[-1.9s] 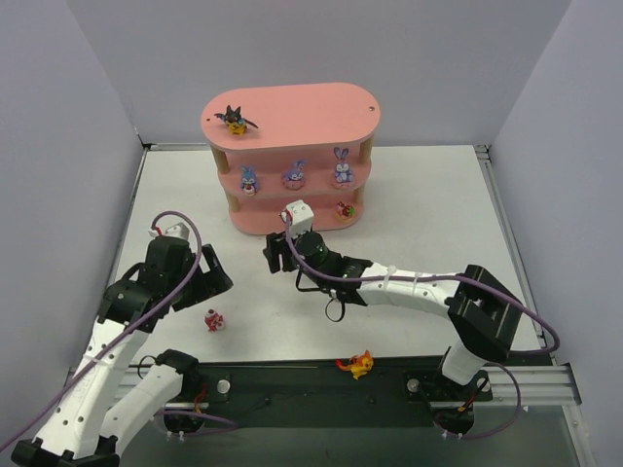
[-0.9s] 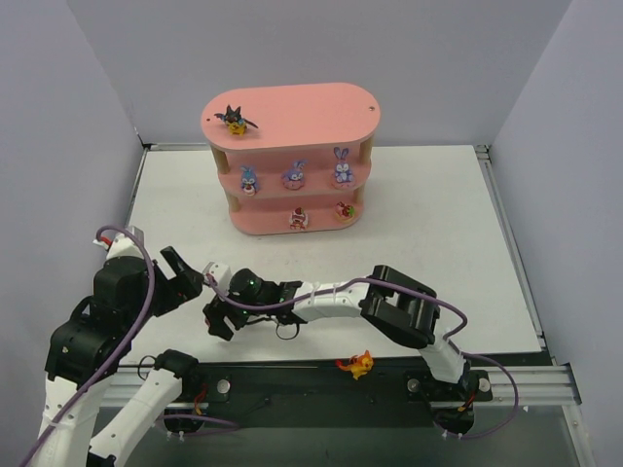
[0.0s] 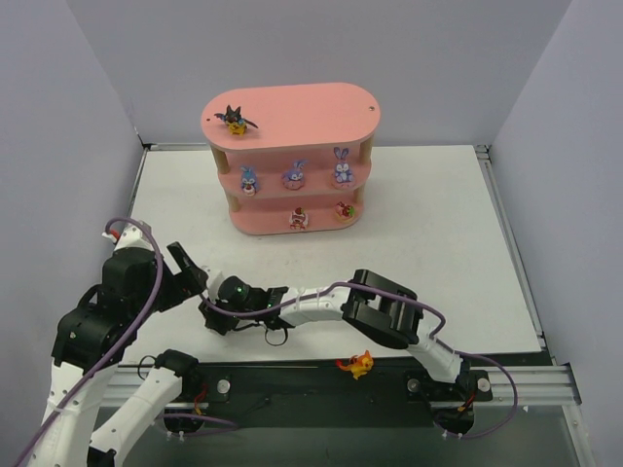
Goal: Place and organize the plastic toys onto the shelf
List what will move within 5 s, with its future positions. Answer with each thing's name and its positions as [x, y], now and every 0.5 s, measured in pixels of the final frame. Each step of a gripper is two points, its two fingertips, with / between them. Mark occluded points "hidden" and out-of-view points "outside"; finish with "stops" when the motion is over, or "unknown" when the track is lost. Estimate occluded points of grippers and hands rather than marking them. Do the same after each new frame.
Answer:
robot's left gripper: [173, 289]/[207, 274] [180, 295]/[213, 280] [187, 284]/[219, 272] [185, 285]/[216, 271] [183, 285]/[214, 270] [182, 285]/[214, 270] [183, 285]/[214, 270] [183, 285]/[214, 270] [180, 285]/[211, 270] [181, 283]/[212, 269] [199, 279]/[232, 272]
robot's right gripper: [207, 322]/[213, 314] [244, 281]/[253, 274] [257, 259]/[266, 255] [250, 240]/[259, 236] [249, 229]/[259, 226] [245, 226]/[254, 223] [243, 225]/[256, 222] [240, 226]/[259, 222] [237, 244]/[262, 236] [260, 275]/[286, 265] [350, 324]/[376, 333]

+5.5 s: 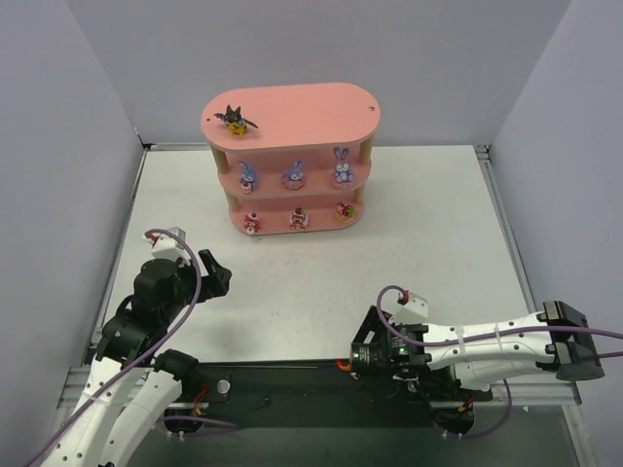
orange and yellow dragon toy: [358, 365] [357, 367] hidden hidden [308, 300] [301, 279] [294, 275] hidden [297, 272] [294, 281] [288, 286]
robot's left gripper: [198, 278]/[230, 272] [194, 277]/[226, 269] [193, 277]/[226, 269] [195, 277]/[227, 270] [229, 279]/[255, 277] [260, 275]/[270, 263] [270, 280]/[275, 267] [277, 276]/[278, 273] [281, 274]/[282, 271] [283, 273]/[283, 272] [279, 276]/[278, 276]
robot's right gripper: [361, 338]/[388, 350] [353, 350]/[377, 361] [355, 365]/[368, 371] [339, 348]/[351, 354] [308, 294]/[323, 296] [302, 275]/[317, 274] [286, 271]/[302, 270] [282, 271]/[298, 269] [271, 284]/[312, 272] [283, 300]/[314, 278] [271, 299]/[287, 286]

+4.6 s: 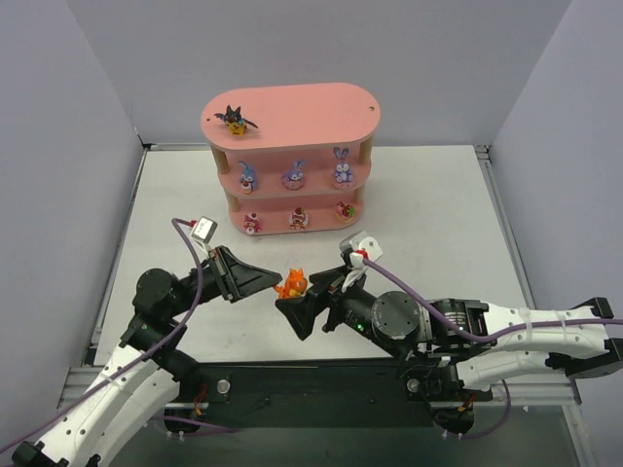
orange and yellow dragon toy: [293, 285] [289, 287] [290, 289] [290, 287] [290, 250] [313, 151] hidden hidden hidden hidden hidden
robot's left gripper: [282, 275]/[281, 275] [279, 277]/[278, 277] [281, 279]/[279, 279] [281, 278]/[280, 278] [246, 263]/[262, 258] [210, 281]/[239, 278] [209, 284]/[239, 284] stops
robot's right gripper: [275, 303]/[304, 280] [266, 302]/[291, 282] [277, 293]/[297, 278] [280, 289]/[292, 280] [286, 246]/[301, 239] [307, 131]/[324, 128] [320, 107]/[335, 104] [320, 101]/[335, 98] [326, 101]/[340, 99] [330, 100]/[344, 98] [325, 104]/[346, 101]

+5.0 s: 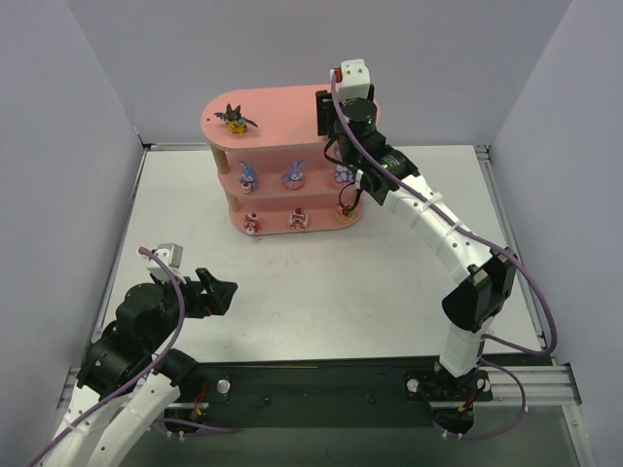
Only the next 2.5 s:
robot's right gripper: [325, 105]/[345, 102] [326, 106]/[344, 103] [325, 109]/[348, 109] [321, 109]/[357, 109] [325, 126]/[366, 125] [377, 206]/[415, 213]

